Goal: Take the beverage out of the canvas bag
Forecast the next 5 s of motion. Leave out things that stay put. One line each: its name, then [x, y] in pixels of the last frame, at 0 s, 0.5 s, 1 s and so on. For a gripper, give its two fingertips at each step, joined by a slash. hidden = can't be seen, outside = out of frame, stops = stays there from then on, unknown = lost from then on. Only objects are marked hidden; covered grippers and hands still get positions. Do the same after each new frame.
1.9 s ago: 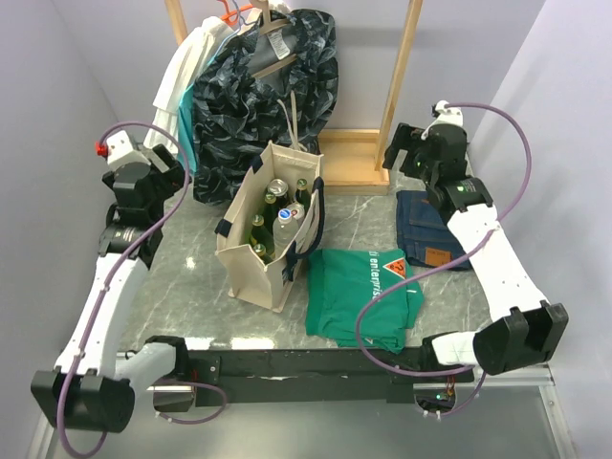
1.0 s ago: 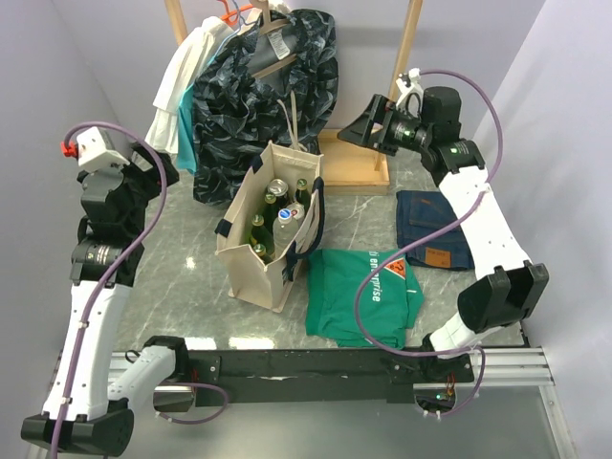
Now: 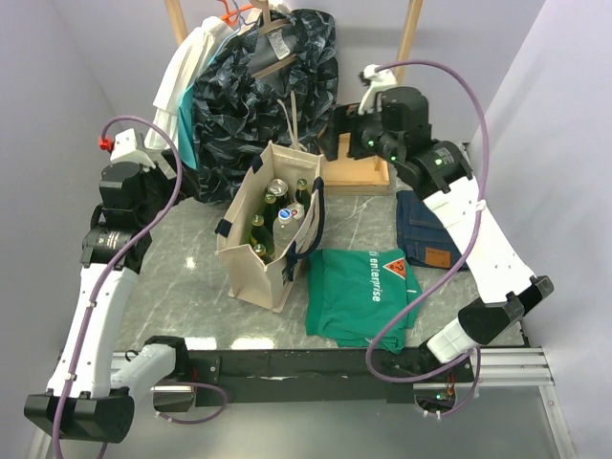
robot's left gripper: [164, 184]/[196, 171] [189, 216]/[218, 208] [196, 226]/[223, 218] [193, 227]/[221, 219] [189, 227]/[218, 218] [188, 227]/[217, 218] [180, 228]/[210, 217] [186, 223]/[216, 216] stops
robot's right gripper: [318, 141]/[352, 134] [289, 179]/[320, 164] [278, 216]/[304, 200] [278, 225]/[304, 210] [278, 241]/[303, 224] [274, 228]/[301, 212] [274, 223]/[298, 209] [273, 219]/[297, 205] [271, 221]/[293, 208] [273, 221]/[292, 211] [276, 221]/[291, 213]

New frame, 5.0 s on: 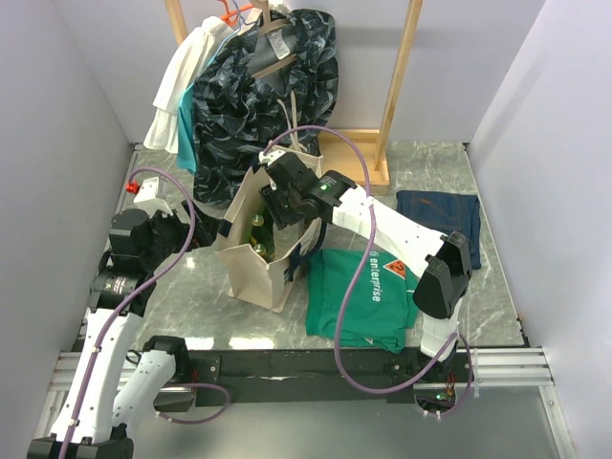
clear plastic water bottle: [285, 236] [285, 236] [285, 236] [285, 236] [285, 234] [285, 230] [286, 227] [286, 222] [288, 217] [291, 211] [295, 205]
robot's right gripper: [276, 221]/[292, 213] [279, 220]/[290, 214] [279, 221]/[290, 214] [279, 219]/[290, 213] [278, 213]/[289, 207] [278, 212]/[289, 205] [279, 207]/[290, 201] [281, 198]/[292, 192] [281, 188]/[292, 181] [284, 185]/[296, 178] [292, 179]/[304, 172]

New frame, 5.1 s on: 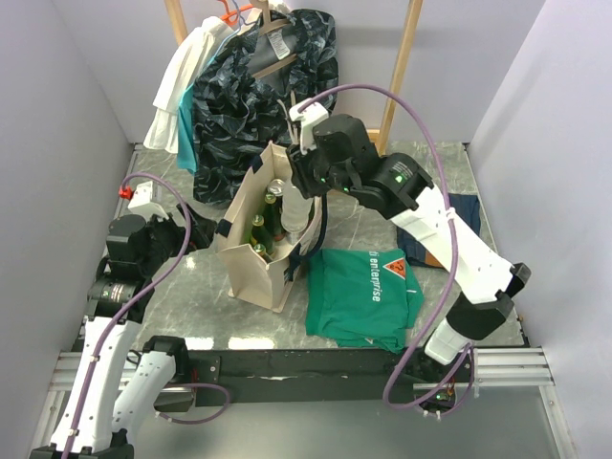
clear plastic water bottle: [295, 204] [307, 195] [328, 188] [355, 182] [380, 176] [368, 179] [352, 185] [351, 188] [348, 186] [343, 186] [338, 186]
robot's right gripper: [293, 178]/[305, 171] [305, 172]/[318, 165] [324, 153]/[339, 146] [345, 143]/[360, 137] [380, 139]/[394, 137] [367, 146]/[380, 145] [352, 155]/[363, 154] [349, 163]/[360, 162] [344, 161]/[355, 159] [333, 164]/[344, 161] [333, 161]/[343, 158]

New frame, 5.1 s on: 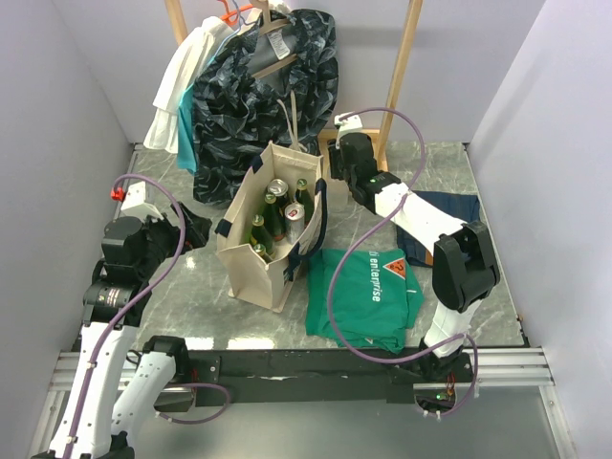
robot's left gripper: [178, 227]/[209, 219] [178, 227]/[209, 219] [178, 227]/[209, 219] [178, 227]/[209, 219] [177, 228]/[208, 220] [177, 228]/[208, 220] [176, 229]/[207, 221] [174, 231]/[205, 220] [185, 228]/[214, 220] [198, 230]/[226, 228] [199, 231]/[227, 229]
robot's right gripper: [333, 160]/[344, 158] [332, 160]/[343, 158] [333, 159]/[344, 158] [332, 160]/[344, 158] [331, 159]/[346, 157] [331, 157]/[347, 155] [333, 154]/[351, 152] [339, 152]/[360, 150] [338, 148]/[355, 145] [294, 179]/[310, 171] [275, 204]/[288, 194]

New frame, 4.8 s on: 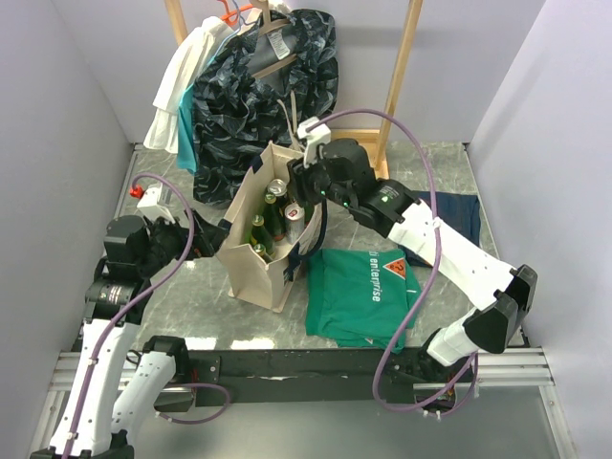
robot's left gripper: [199, 231]/[227, 229] [199, 232]/[227, 229] [198, 232]/[226, 227] [203, 232]/[230, 227] [212, 234]/[237, 233] [219, 248]/[241, 252] [217, 250]/[238, 252] [224, 250]/[230, 250] [227, 254]/[228, 254] stops
robot's right gripper: [286, 188]/[300, 179] [269, 220]/[281, 209] [262, 237]/[273, 225] [259, 256]/[269, 244] [257, 272]/[266, 260] [260, 274]/[270, 260] [259, 275]/[269, 262] [258, 277]/[267, 263] [257, 276]/[269, 261] [288, 254]/[305, 242] [288, 255]/[307, 242]

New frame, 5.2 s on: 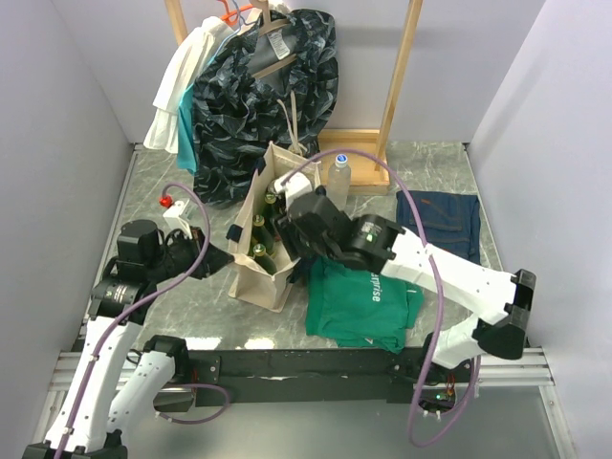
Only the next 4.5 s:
robot's right gripper: [284, 240]/[303, 227] [269, 230]/[287, 219] [269, 251]/[286, 240] [276, 264]/[291, 248] [271, 267]/[287, 250] [259, 244]/[277, 228] [247, 248]/[265, 232] [247, 254]/[266, 238] [248, 258]/[266, 243] [253, 257]/[263, 249]

